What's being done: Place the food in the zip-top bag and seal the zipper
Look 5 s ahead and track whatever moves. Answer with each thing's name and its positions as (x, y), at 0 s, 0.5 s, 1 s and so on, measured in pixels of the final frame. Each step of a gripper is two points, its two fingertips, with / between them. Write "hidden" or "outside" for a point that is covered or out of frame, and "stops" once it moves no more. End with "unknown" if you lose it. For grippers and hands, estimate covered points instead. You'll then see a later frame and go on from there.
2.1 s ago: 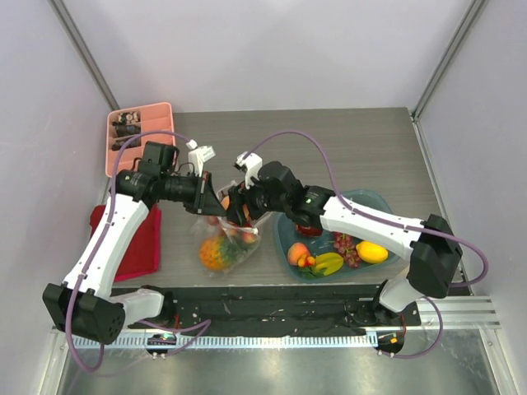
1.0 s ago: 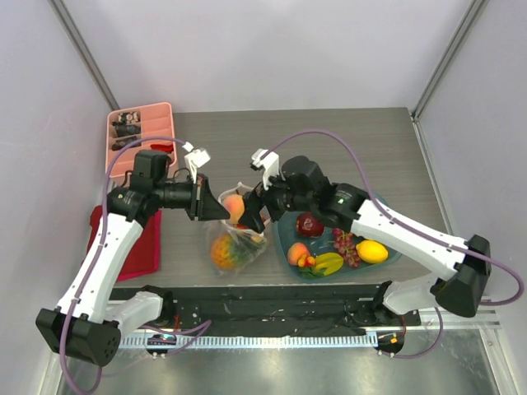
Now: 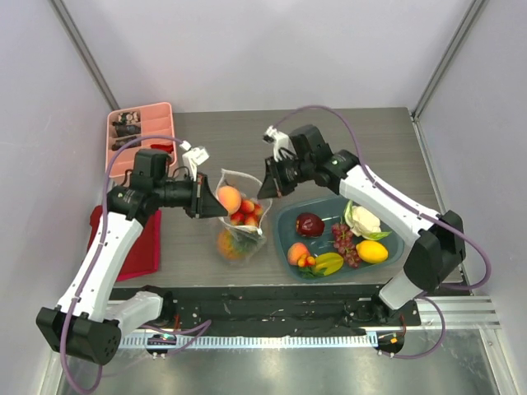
clear dotted zip-top bag: (240, 216) (236, 235) (223, 226) (221, 224) (221, 229) (221, 235) (222, 238) stops
toy pineapple: (236, 244) (230, 257) (233, 247) (236, 242) (237, 245) (238, 250) (239, 249) (242, 248) (245, 248) stops
orange-pink peach: (228, 199) (213, 228) (203, 223) (201, 216) (198, 224) (195, 237) (195, 241) (198, 243) (200, 246) (203, 248) (204, 248)
cluster of small red-yellow fruits: (248, 213) (237, 229) (228, 221) (224, 215) (220, 223) (215, 234) (214, 236) (216, 236) (219, 236) stops
robot's left gripper: (227, 211)/(228, 211) (225, 222)/(231, 227) (202, 217)/(206, 249) (222, 231)/(218, 254) (226, 220)/(226, 242) (231, 234)/(231, 235) (229, 233)/(229, 233) (232, 229)/(232, 230) (235, 229)/(235, 229) (230, 208)/(235, 222) (245, 205)/(248, 219)
robot's right gripper: (258, 197)/(259, 197) (242, 208)/(242, 208) (229, 201)/(229, 201) (223, 203)/(223, 203) (218, 207)/(218, 206) (210, 206)/(215, 193) (272, 201)/(282, 177) (254, 232)/(259, 208) (245, 223)/(246, 216) (246, 218)/(246, 218) (246, 219)/(246, 219)

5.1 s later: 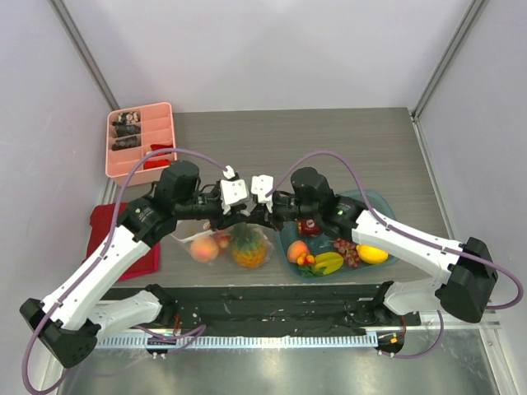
clear dotted zip-top bag: (226, 239) (227, 243) (230, 244) (234, 243) (237, 243) (240, 243) (239, 245) (232, 244) (229, 210) (228, 179) (231, 211)
toy pineapple: (249, 248) (253, 248) (255, 249) (254, 252) (255, 254) (259, 252) (259, 253) (255, 252) (239, 225) hidden (242, 189)
orange-pink peach: (204, 249) (209, 253) (212, 253) (211, 250) (214, 250) (217, 244) (215, 248) (211, 247) (204, 204) (214, 188) hidden
cluster of small red-yellow fruits: (222, 238) (223, 239) (228, 238) (229, 236) (232, 236) (235, 234) (234, 237) (230, 237) (224, 202) hidden (226, 197)
robot's left gripper: (247, 208)/(249, 218) (245, 216)/(246, 218) (231, 221)/(231, 223) (203, 231)/(204, 233) (178, 238)/(183, 245) (203, 217)/(215, 239) (219, 223)/(225, 241) (219, 234)/(219, 234) (217, 177)/(217, 177) (224, 187)/(224, 187) (217, 224)/(224, 247)
robot's right gripper: (246, 219)/(246, 219) (250, 221)/(250, 220) (257, 221)/(258, 221) (269, 217)/(269, 217) (271, 217)/(272, 217) (268, 219)/(268, 219) (263, 226)/(263, 225) (260, 230)/(260, 227) (258, 225)/(271, 192) (285, 202)/(309, 176) (312, 201)/(339, 182)

